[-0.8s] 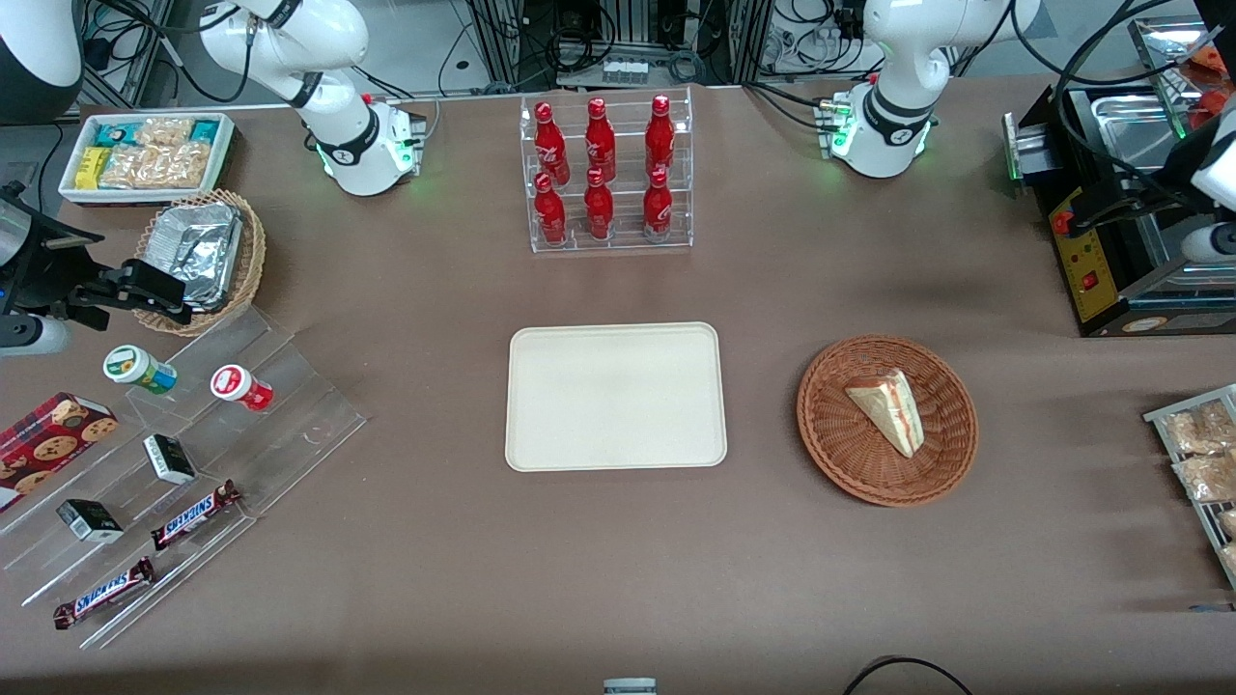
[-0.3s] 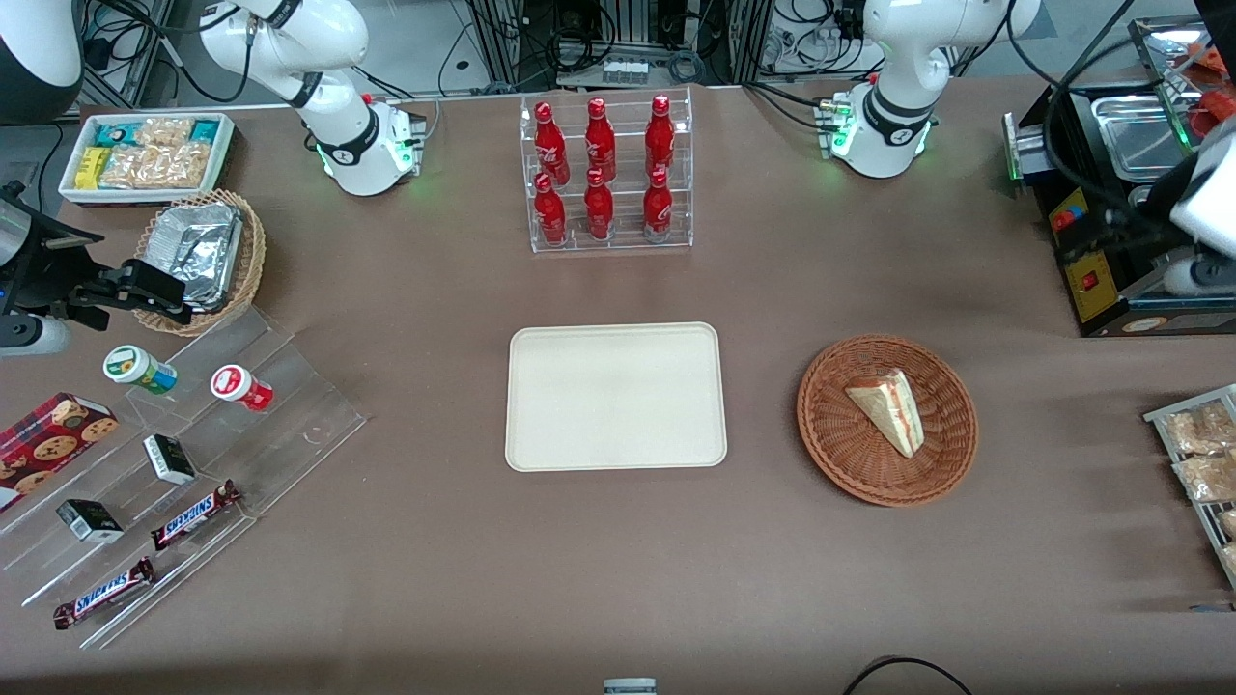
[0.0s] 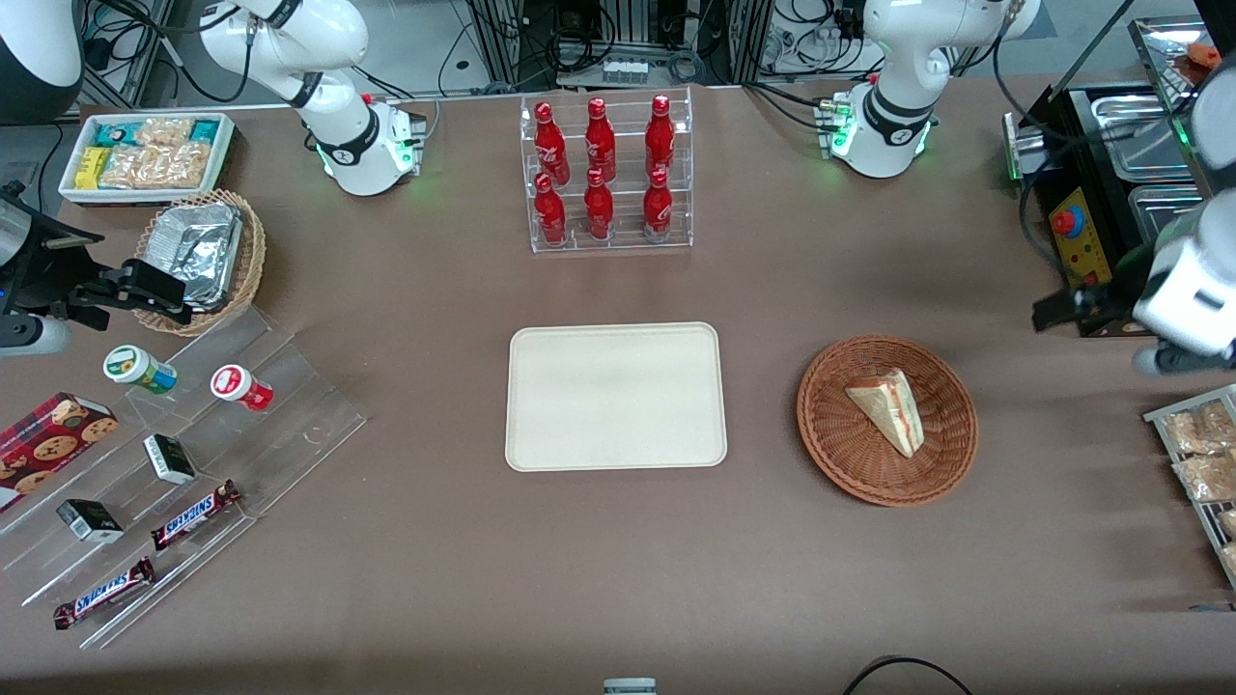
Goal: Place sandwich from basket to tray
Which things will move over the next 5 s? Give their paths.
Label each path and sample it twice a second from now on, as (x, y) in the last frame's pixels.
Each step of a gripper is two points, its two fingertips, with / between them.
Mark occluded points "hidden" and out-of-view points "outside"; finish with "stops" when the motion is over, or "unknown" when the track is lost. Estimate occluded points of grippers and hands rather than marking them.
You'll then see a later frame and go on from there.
triangular sandwich: (890, 409) (890, 409) (890, 409) (890, 409) (890, 409) (890, 409) (890, 412) (903, 404) (858, 399) (796, 396) (735, 393)
gripper: (1037, 327)/(1110, 314) (951, 421)/(1003, 388) (894, 461)/(927, 416) (896, 457)/(930, 415) (893, 424)/(931, 388) (874, 416)/(911, 383) (876, 409)/(899, 389) (899, 397)/(908, 388) (867, 380)/(875, 376) (777, 381)/(786, 378) (706, 374)/(714, 373)

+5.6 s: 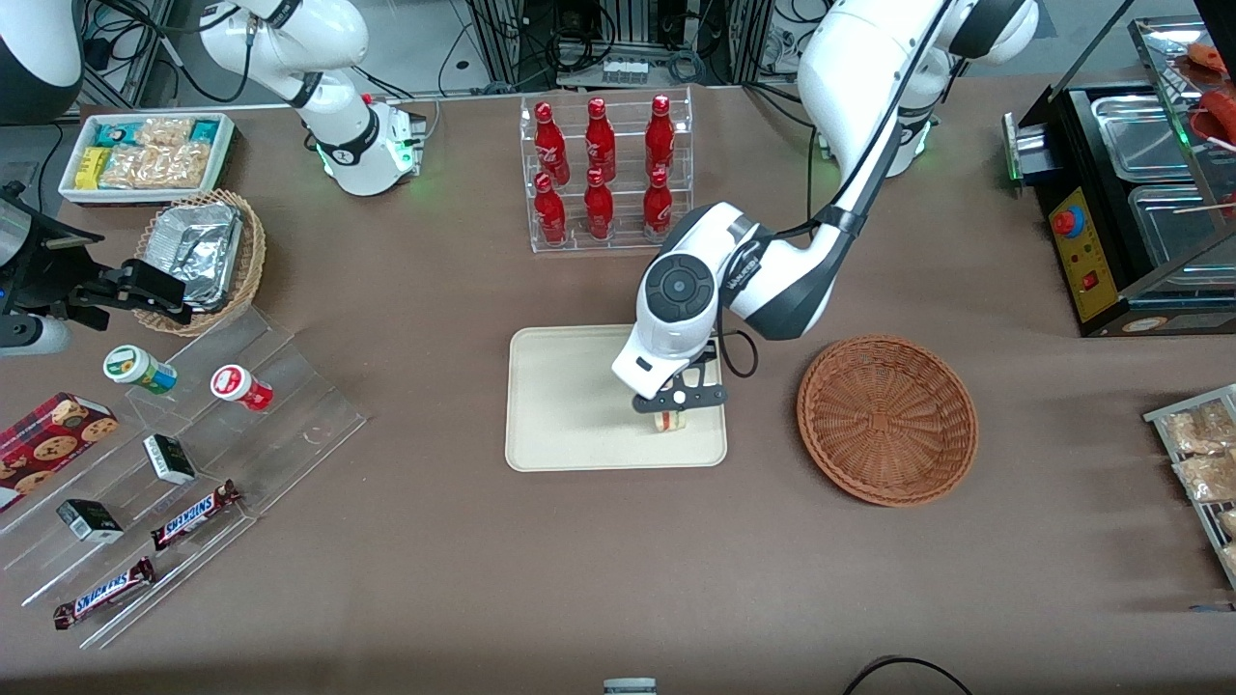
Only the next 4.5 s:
triangular sandwich: (668, 390) (655, 392) (642, 394) (631, 396) stops
gripper: (664, 369)/(672, 368) (637, 372)/(645, 372) (628, 377)/(640, 376) (609, 377)/(657, 373) (636, 334)/(697, 325) (776, 301)/(846, 281) (939, 266)/(1017, 248) (1021, 240)/(1103, 231) (1057, 207)/(1139, 206) (1060, 209)/(1141, 203)

